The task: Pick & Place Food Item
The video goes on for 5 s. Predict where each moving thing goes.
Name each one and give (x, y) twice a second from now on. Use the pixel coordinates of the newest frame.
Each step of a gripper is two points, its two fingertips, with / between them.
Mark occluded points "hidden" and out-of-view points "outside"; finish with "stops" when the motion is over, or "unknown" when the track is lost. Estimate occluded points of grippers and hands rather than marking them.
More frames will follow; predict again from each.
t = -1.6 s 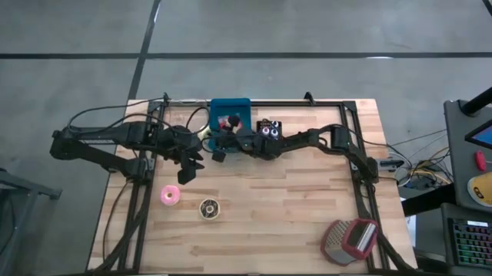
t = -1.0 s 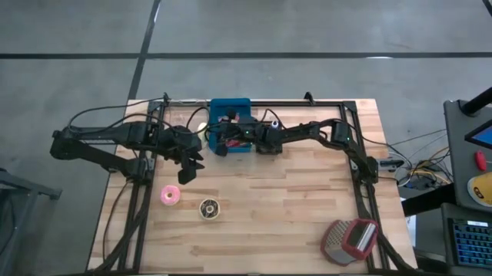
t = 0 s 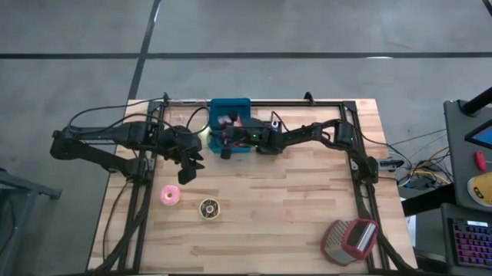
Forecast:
green frosted donut: (206, 137) hidden hidden hidden (195, 136) (194, 136) (194, 136) hidden (194, 135) (193, 137) hidden
robot's right gripper: (207, 131)/(208, 128) (206, 138)/(207, 135) (195, 136)/(196, 133) (193, 134)/(194, 131) (194, 134)/(195, 130) (194, 135)/(196, 129) (193, 136)/(196, 128) (193, 136)/(196, 126) stops

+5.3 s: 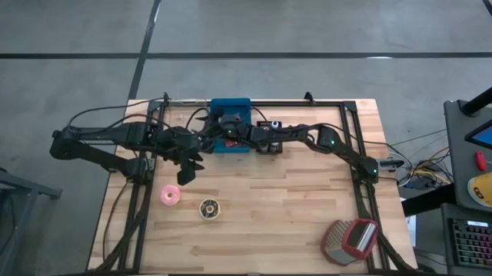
robot's left gripper: (203, 159)/(204, 167) (203, 159)/(204, 167) (203, 159)/(204, 167) (203, 159)/(204, 167) (204, 159)/(205, 167) (204, 160)/(205, 168) (204, 160)/(205, 168) (204, 160)/(205, 168) (205, 159)/(206, 166) (213, 167)/(216, 174) (210, 189)/(215, 202)
robot's right gripper: (192, 131)/(195, 120) (199, 127)/(202, 116) (218, 132)/(221, 121) (239, 150)/(242, 139) (264, 163)/(266, 152) (275, 166)/(276, 154) stops

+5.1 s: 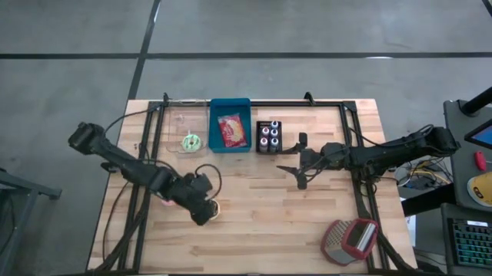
robot's left gripper: (208, 194)/(214, 208) (207, 211)/(212, 225) (213, 211)/(219, 225) (211, 209)/(218, 221) (210, 209)/(217, 221) (211, 210)/(216, 219) (212, 211)/(216, 219) (212, 211)/(216, 219) (212, 210)/(216, 217) (211, 209)/(215, 216) (203, 184)/(208, 190)

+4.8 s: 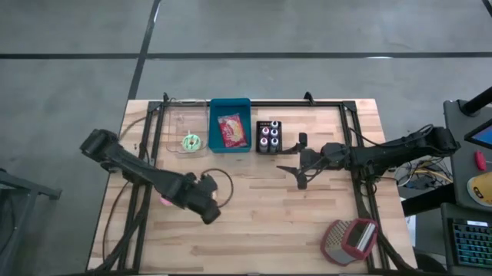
robot's left gripper: (209, 196)/(213, 203) (191, 161)/(196, 167) (189, 136)/(194, 141) (190, 132)/(195, 136) (193, 133)/(198, 138) (192, 136)/(199, 144) (190, 135)/(200, 144) (185, 136)/(195, 144) (179, 161)/(190, 170) (176, 186)/(188, 194) (172, 197)/(185, 205)

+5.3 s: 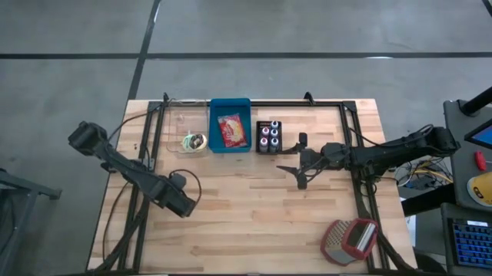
robot's left gripper: (171, 197)/(183, 204) (170, 197)/(182, 203) (170, 197)/(182, 203) (171, 197)/(182, 203) (173, 198)/(179, 201) (174, 198)/(179, 201) (175, 200)/(180, 202) (176, 191)/(181, 195) (181, 166)/(186, 170) (187, 137)/(192, 140) (187, 129)/(192, 132)

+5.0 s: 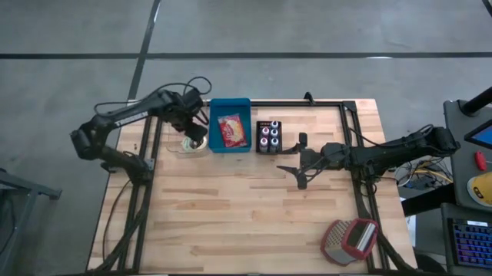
robot's left gripper: (187, 129)/(192, 132) (193, 131)/(197, 134) (192, 129)/(199, 135) (190, 127)/(201, 134) (193, 125)/(202, 132) (200, 133)/(202, 136) (214, 147)/(214, 147) (223, 163)/(223, 163) (208, 170)/(208, 170) (196, 169)/(196, 169) (191, 168)/(191, 168)

